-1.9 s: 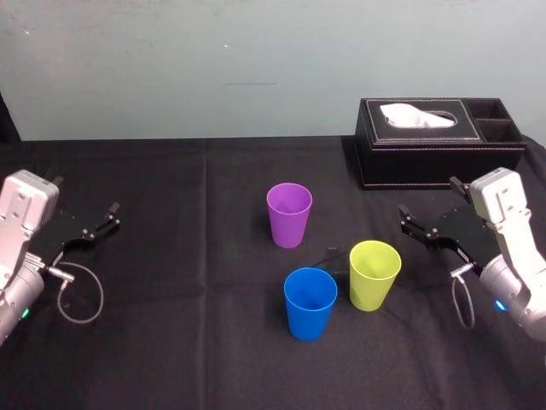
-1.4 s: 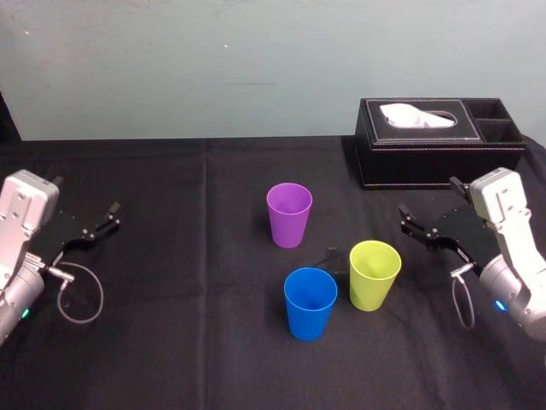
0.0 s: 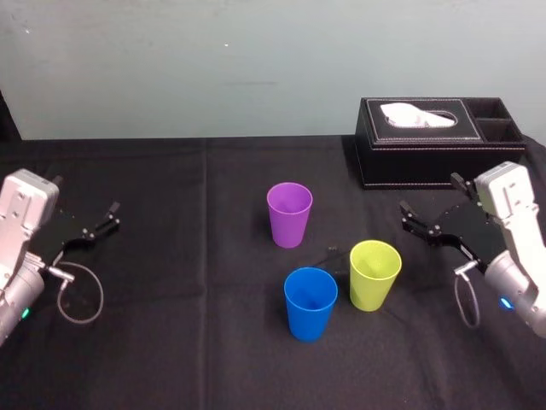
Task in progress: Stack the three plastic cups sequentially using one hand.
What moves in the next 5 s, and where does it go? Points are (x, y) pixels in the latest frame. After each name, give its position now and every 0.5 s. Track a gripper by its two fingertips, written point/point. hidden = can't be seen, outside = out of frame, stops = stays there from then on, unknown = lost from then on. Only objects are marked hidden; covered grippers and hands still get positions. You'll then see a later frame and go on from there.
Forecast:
robot's right gripper: (401, 200)/(448, 175) (421, 199)/(468, 171) (424, 224)/(467, 190) (423, 259)/(462, 223) (406, 297)/(442, 261) (392, 316)/(428, 281) (388, 317)/(423, 282) (380, 306)/(416, 272) (373, 305)/(409, 272) (365, 303)/(402, 270) (359, 293)/(396, 261)

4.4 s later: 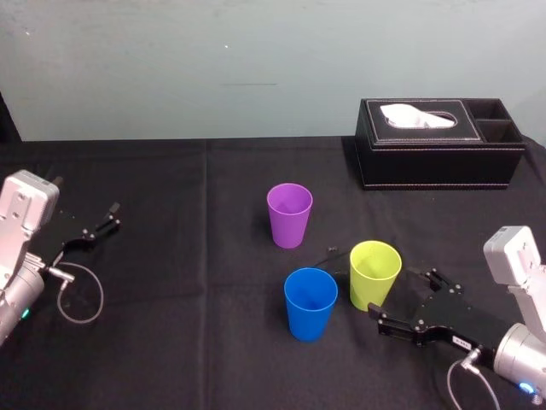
lime green plastic cup: (374, 274) (374, 274) (374, 274) (374, 274) (374, 274) (374, 274) (374, 274) (380, 258) (379, 216) (362, 184) (342, 178)
robot's right gripper: (367, 303)/(403, 270) (360, 296)/(397, 263) (355, 287)/(392, 256) (347, 281)/(384, 250) (345, 278)/(382, 248) (348, 274)/(377, 251) (349, 274)/(377, 251) (355, 261)/(383, 238) (357, 213)/(387, 187) (330, 175)/(359, 149) (303, 167)/(332, 142)

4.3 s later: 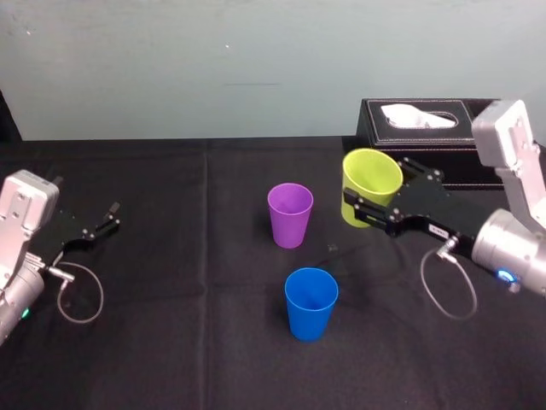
lime green plastic cup: (369, 186) (350, 180) (330, 175) (314, 170) (309, 173) (304, 176) (299, 178) (299, 177) (299, 167) (294, 173) (293, 182)
robot's right gripper: (343, 187)/(372, 160) (310, 169)/(339, 143) (296, 166)/(325, 141) (289, 169)/(317, 146) (280, 172)/(308, 148) (278, 175)/(306, 151) (276, 178)/(303, 155) (275, 177)/(302, 155) (275, 166)/(303, 144) (272, 172)/(299, 149) (270, 182)/(297, 160)

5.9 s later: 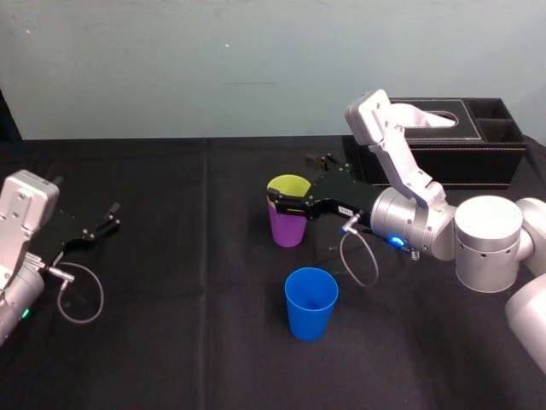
robot's right gripper: (266, 188)/(302, 158) (266, 188)/(302, 158) (287, 188)/(323, 156) (318, 219)/(353, 184) (335, 270)/(368, 233) (341, 299)/(371, 258) (331, 330)/(359, 285) (323, 336)/(350, 292) (315, 338)/(342, 295) (306, 337)/(333, 294) (294, 329)/(322, 288)

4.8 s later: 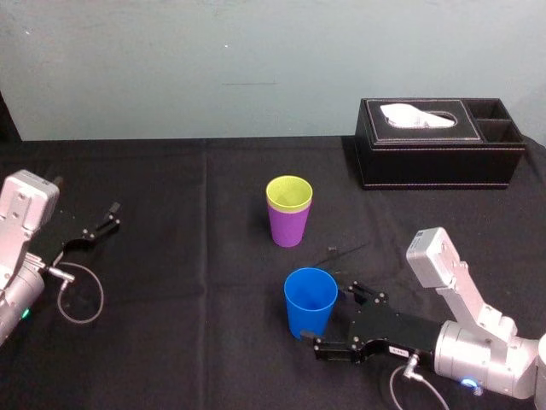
blue plastic cup: (310, 303) (310, 303) (309, 303) (308, 303) (308, 300) (309, 292) (311, 249) (313, 196) (310, 166) (303, 159) (294, 160)
robot's right gripper: (298, 332)/(326, 290) (290, 324)/(319, 284) (286, 320)/(315, 280) (289, 315)/(311, 284) (290, 314)/(311, 285) (290, 302)/(311, 273) (292, 258)/(314, 229) (292, 198)/(317, 171) (290, 171)/(316, 146) (281, 163)/(307, 141) (274, 164)/(300, 142)

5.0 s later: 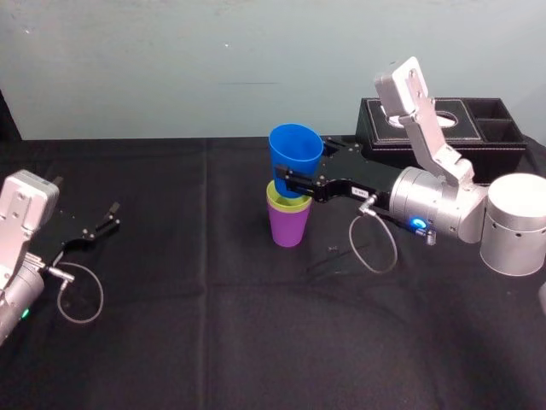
blue plastic cup: (294, 160) (294, 159) (294, 159) (294, 162) (293, 167) (292, 173) (291, 179) (292, 183) (290, 201) stops
robot's right gripper: (274, 164)/(300, 142) (274, 163)/(299, 143) (275, 164)/(301, 144) (274, 166)/(300, 146) (274, 172)/(299, 152) (273, 180)/(298, 160) (273, 187)/(297, 168) (271, 188)/(299, 166) (269, 191)/(302, 163) (275, 181)/(310, 154) (325, 168)/(365, 144)

